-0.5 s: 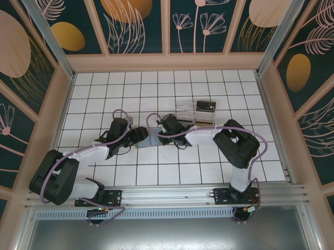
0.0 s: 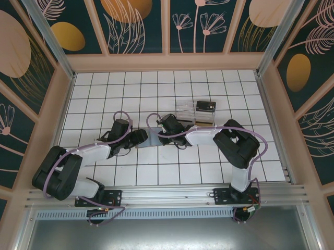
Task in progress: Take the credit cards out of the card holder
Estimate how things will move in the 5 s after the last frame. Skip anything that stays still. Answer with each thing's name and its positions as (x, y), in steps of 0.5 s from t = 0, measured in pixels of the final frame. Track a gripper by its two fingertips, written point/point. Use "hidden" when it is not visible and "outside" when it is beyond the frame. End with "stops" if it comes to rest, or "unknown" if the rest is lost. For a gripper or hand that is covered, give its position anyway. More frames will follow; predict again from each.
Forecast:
robot's left gripper: (138, 140)/(146, 136) (139, 140)/(147, 136) (144, 139)/(151, 135) (147, 138)/(153, 134) (139, 139)/(147, 135) (144, 138)/(152, 134) (138, 131)/(150, 125) (106, 112)/(123, 103) (82, 118)/(100, 108) (77, 119)/(94, 109) (85, 118)/(103, 113)
robot's right gripper: (161, 136)/(163, 135) (161, 136)/(163, 135) (160, 136)/(163, 135) (160, 136)/(163, 135) (160, 136)/(163, 135) (160, 136)/(163, 135) (161, 134)/(165, 132) (191, 104)/(208, 105) (237, 103)/(254, 112) (238, 103)/(256, 110) (232, 103)/(250, 107)

